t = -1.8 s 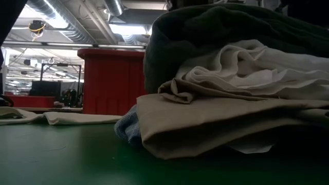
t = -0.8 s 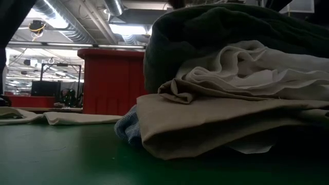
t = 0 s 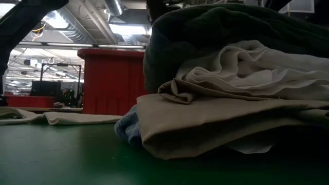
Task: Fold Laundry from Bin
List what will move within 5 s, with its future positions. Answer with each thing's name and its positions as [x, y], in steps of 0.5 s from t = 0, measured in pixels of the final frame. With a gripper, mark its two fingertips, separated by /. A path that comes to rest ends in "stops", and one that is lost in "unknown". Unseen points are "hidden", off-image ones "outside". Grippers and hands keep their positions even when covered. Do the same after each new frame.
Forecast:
robot's left gripper: [166, 41]/[168, 43] [159, 74]/[165, 75] [155, 94]/[162, 95] [160, 109]/[166, 111] [159, 113]/[166, 114] [163, 115]/[166, 115] [171, 96]/[171, 96] [173, 59]/[173, 59] [185, 13]/[185, 12] outside outside
robot's right gripper: [272, 7]/[266, 11] [273, 8]/[266, 12] [267, 10]/[262, 13] [262, 14]/[258, 17] [254, 23]/[252, 25] [257, 24]/[254, 26] [265, 25]/[261, 27] [265, 9]/[261, 12] outside outside outside

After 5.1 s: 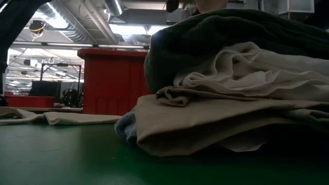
white garment with paper tag: [213, 28] [224, 28] [236, 27] [237, 27] [236, 30] [237, 31] [236, 31] [234, 31] [229, 31] stops
robot's left gripper: outside [194, 2]/outside [189, 2]/outside [192, 7]/outside [215, 22]/[222, 14] [218, 28]/[228, 22] [219, 25]/[229, 17] [216, 26]/[226, 19] [213, 26]/[224, 21] [205, 24]/[216, 21] [199, 24]/[209, 23]

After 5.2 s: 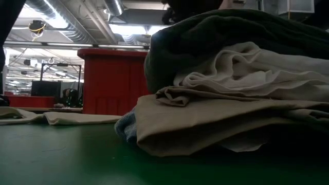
white garment with paper tag: [230, 31] [230, 26] [226, 8] hidden hidden [255, 13] [235, 34] [234, 37] [234, 32] [234, 36] [234, 38]
robot's left gripper: [203, 32]/[212, 30] [205, 35]/[207, 35] outside outside outside outside [135, 18]/[135, 18] [137, 54]/[137, 54] stops
robot's right gripper: outside outside outside outside outside outside outside [284, 32]/[285, 32] [283, 46]/[283, 45] [286, 48]/[287, 45] [316, 54]/[310, 50]

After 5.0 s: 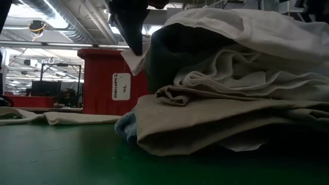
white garment with paper tag: [234, 38] [234, 38] [234, 38] [234, 38] [232, 39] [232, 39] [232, 40] [231, 38] [230, 33] [229, 28] [229, 28]
robot's left gripper: [139, 55]/[139, 55] [138, 55]/[138, 55] [139, 55]/[139, 55] [139, 55]/[139, 55] [139, 55]/[139, 55] [139, 55]/[139, 55] [139, 55]/[139, 55] [140, 55]/[140, 55] [140, 55]/[140, 55] [137, 46]/[138, 45] outside
robot's right gripper: [316, 54]/[310, 50] [298, 14]/[295, 17] outside outside outside outside/[315, 48] outside/[309, 44] outside outside outside outside

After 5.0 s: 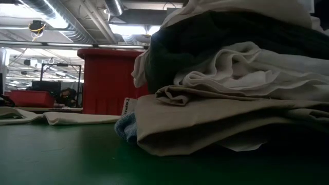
white garment with paper tag: [229, 28] [229, 28] [229, 28] [226, 31] [221, 35] [216, 39] [210, 50] [208, 52] stops
robot's left gripper: outside outside outside outside outside [198, 12]/[198, 12] [186, 37]/[186, 37] [186, 42]/[187, 41] [186, 42]/[187, 41] [179, 47]/[183, 44] [157, 56]/[160, 53]
robot's right gripper: outside outside outside outside outside outside [225, 9]/[225, 9] [226, 16]/[226, 16] [226, 17]/[226, 17] stops

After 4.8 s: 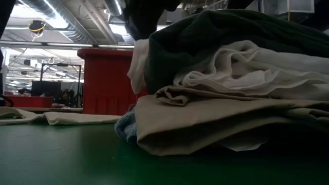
white garment with paper tag: [208, 54] [208, 54] [214, 51] [216, 50] [216, 50] [216, 50] stops
robot's left gripper: [154, 57]/[157, 55] [167, 53]/[170, 50] [157, 57]/[159, 54] [136, 40]/[137, 36] [110, 55]/[109, 49] [130, 76]/[135, 70] [134, 82]/[141, 73] [141, 95]/[149, 87] [146, 89]/[153, 77] [133, 77]/[138, 68] [142, 64]/[144, 52]
robot's right gripper: [225, 18]/[227, 16] [239, 25]/[238, 25] [274, 51]/[268, 50] [277, 47]/[271, 46] [293, 38]/[283, 38] [294, 35]/[284, 35] stops

